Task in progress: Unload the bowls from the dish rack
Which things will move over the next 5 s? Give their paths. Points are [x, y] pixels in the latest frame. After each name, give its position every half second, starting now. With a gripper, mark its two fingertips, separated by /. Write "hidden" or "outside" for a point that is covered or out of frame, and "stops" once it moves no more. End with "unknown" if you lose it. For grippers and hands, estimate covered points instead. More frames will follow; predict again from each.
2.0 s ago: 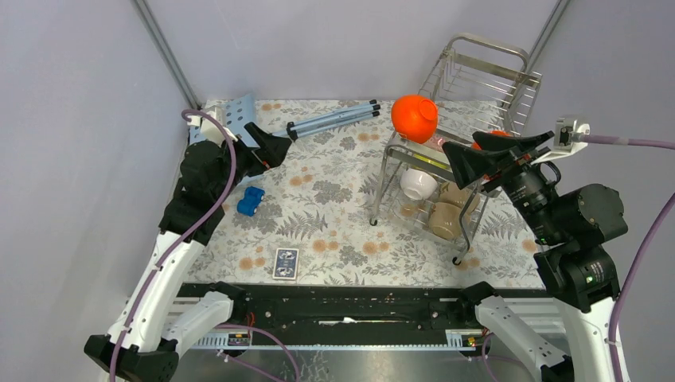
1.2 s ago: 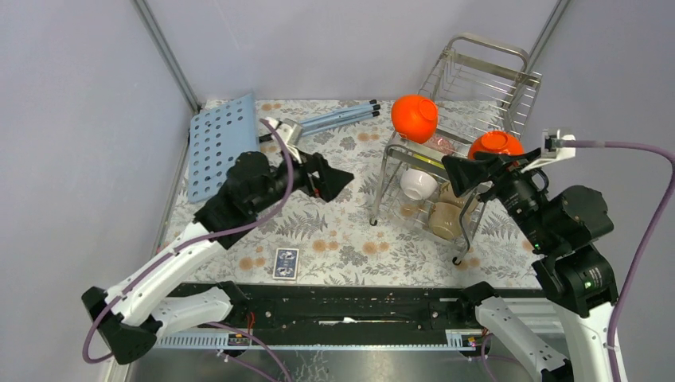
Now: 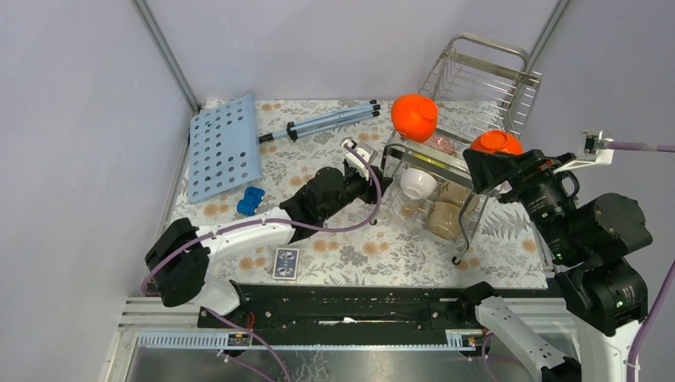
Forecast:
metal dish rack: [456, 146] [450, 139] [441, 129] [438, 123] stops
orange bowl: [496, 151] [480, 146] [453, 135] [444, 126] stops
orange bowl: [415, 117] [406, 106] [391, 89] [390, 78] stops
robot's left gripper: [378, 168]/[391, 177] [375, 160]/[380, 163] [356, 136]/[360, 138] [351, 124]/[360, 127] [318, 142]/[346, 145] [298, 196]/[321, 190] [295, 202]/[319, 195] [296, 202]/[319, 194] [296, 197]/[319, 189] stops
robot's right gripper: [466, 147]/[494, 150] [482, 143]/[514, 150] [475, 154]/[504, 161] [459, 153]/[486, 160] [458, 145]/[480, 158] [465, 133]/[481, 151] [454, 135]/[468, 154] [448, 132]/[457, 149] [454, 129]/[458, 143] [456, 125]/[458, 137] [458, 125]/[456, 134]

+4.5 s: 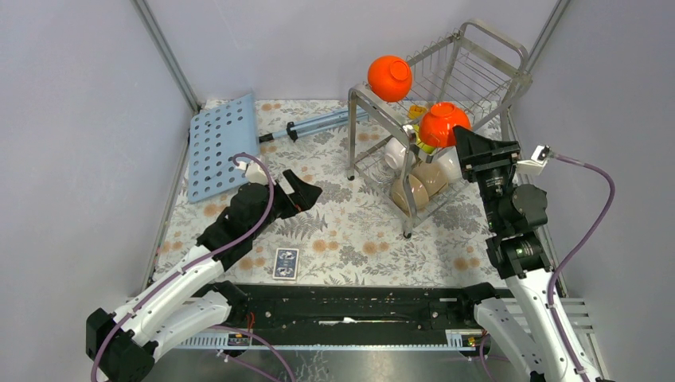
orange bowl: [444, 126] [445, 125] [445, 125] [445, 124] [442, 119] [439, 106] [438, 94] [441, 56] [326, 105] [322, 200] [349, 254]
robot's left gripper: [297, 196]/[320, 188] [298, 195]/[320, 187] [298, 194]/[320, 186] [298, 194]/[320, 185] [295, 191]/[317, 183] [291, 191]/[314, 183] [290, 189]/[312, 180] [270, 176]/[295, 165] [241, 181]/[267, 171] [230, 192]/[258, 182] [260, 196]/[285, 190]
robot's right gripper: [456, 125]/[458, 137] [458, 125]/[455, 134] [457, 127]/[453, 132] [452, 127]/[450, 128] [448, 121]/[446, 122] [443, 99]/[443, 99] [445, 90]/[445, 90] [443, 52]/[443, 52] [321, 125]/[321, 125] [312, 256]/[312, 256] [343, 277]/[343, 277]

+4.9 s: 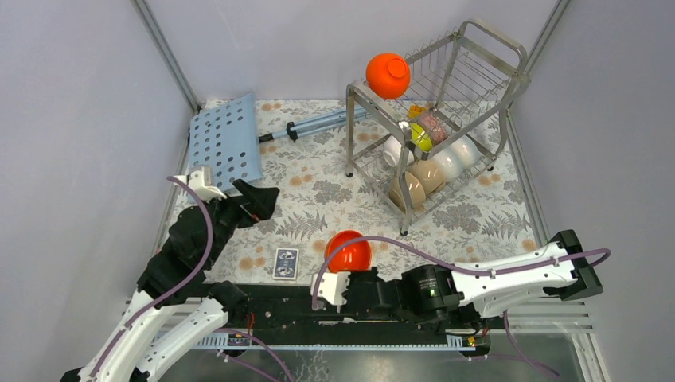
orange bowl: [348, 253] [354, 263] [359, 272] [363, 278] [361, 273] [359, 267] [345, 251] [321, 228] [320, 229] [320, 232] [321, 235]
robot's left gripper: [252, 195]/[278, 188] [303, 220]/[327, 224] [331, 242]/[354, 258] [340, 252]/[355, 264] [348, 265]/[352, 267] [346, 262]/[348, 264] [333, 241]/[335, 241] [305, 229]/[307, 228] [300, 233]/[302, 233] [301, 237]/[303, 236] [301, 240]/[308, 238]
robot's right gripper: [343, 276]/[343, 276] [359, 293]/[359, 293] [368, 297]/[368, 297] [366, 298]/[366, 298] [366, 298]/[366, 298] [361, 309]/[359, 287] [337, 311]/[349, 274] [332, 260]/[363, 237] [336, 224]/[356, 221] [333, 230]/[344, 228] [340, 231]/[340, 231]

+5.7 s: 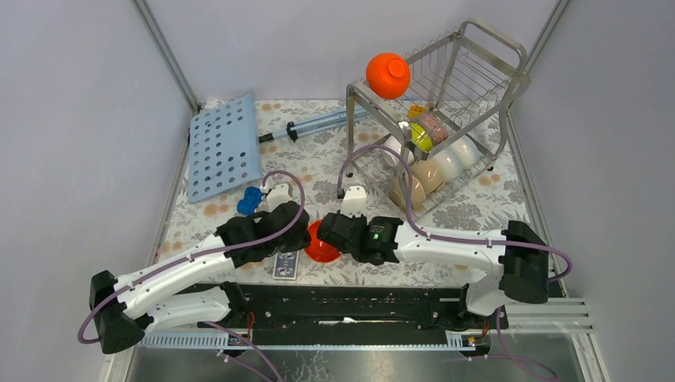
orange bowl: [323, 241] [323, 239] [316, 227] [300, 190] [301, 168] [299, 163] stops
robot's left gripper: [300, 239]/[309, 237] [307, 240]/[307, 240] [297, 231]/[297, 231] [286, 193]/[286, 193] [284, 180]/[284, 180] [284, 171]/[285, 171] [284, 170]/[285, 169] [278, 175]/[296, 164] [277, 162]/[299, 147] [290, 136]/[308, 129] [307, 60]/[316, 56]
robot's right gripper: [345, 235]/[345, 235] [345, 234]/[345, 234] [336, 240]/[364, 230] [368, 267]/[388, 255] [369, 276]/[387, 265] [371, 274]/[389, 264] [378, 271]/[398, 263] [379, 269]/[400, 262] [372, 273]/[392, 260] [320, 247]/[336, 220] [346, 107]/[382, 96]

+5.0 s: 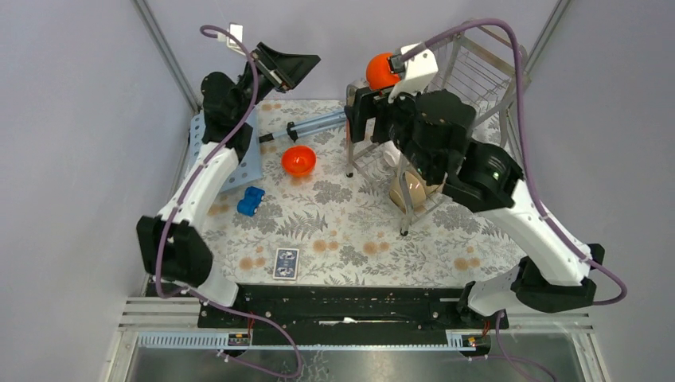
orange bowl: [388, 76] [388, 76] [388, 76] [388, 76] [388, 76] [387, 73] [389, 68] [390, 64] [391, 64] [390, 62] [383, 58]
robot's left gripper: [308, 59]/[317, 55] [338, 54]/[334, 46] [355, 54]/[353, 46] [371, 66]/[372, 59] [374, 67]/[375, 61] [378, 66]/[378, 63] [379, 64]/[378, 60] [381, 62]/[380, 60] [383, 62]/[382, 61] [382, 57]/[382, 57] [379, 53]/[378, 53]
robot's right gripper: [346, 107]/[382, 96] [388, 88]/[418, 93] [397, 67]/[424, 80] [388, 67]/[413, 81] [387, 68]/[412, 81] [387, 68]/[409, 80] [388, 64]/[409, 75] [390, 63]/[409, 73] [388, 69]/[408, 78] [394, 71]/[418, 81] [412, 76]/[437, 85]

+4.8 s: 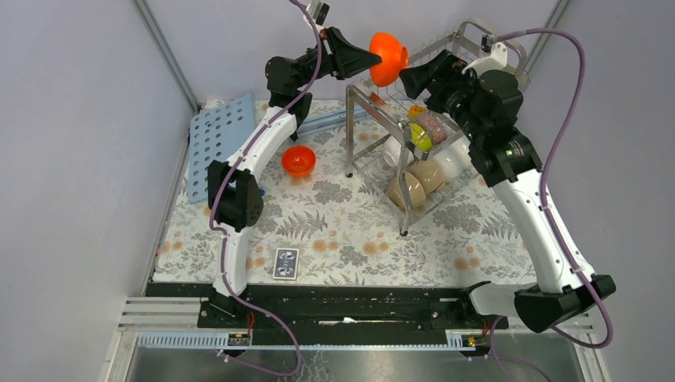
orange bowl: [388, 59] [372, 65] [337, 130] [330, 200] [335, 227] [340, 254] [344, 273] [345, 278] [346, 278] [353, 268] [364, 263]
robot's left gripper: [380, 55]/[380, 55] [362, 54]/[362, 54] [337, 143]/[337, 143] [331, 222]/[331, 222] [323, 251]/[323, 252] [337, 283]/[337, 284] [338, 291]/[338, 291] [337, 297]/[337, 297] [337, 297]/[337, 298] [345, 273]/[339, 307] [331, 244]/[352, 279]
robot's right gripper: [403, 71]/[428, 82] [429, 90]/[452, 93] [418, 144]/[433, 136] [368, 175]/[386, 163] [350, 232]/[372, 218] [362, 248]/[384, 237] [359, 262]/[376, 251] [356, 270]/[370, 260] [361, 268]/[363, 266] [369, 258]/[369, 258] [384, 255]/[384, 255]

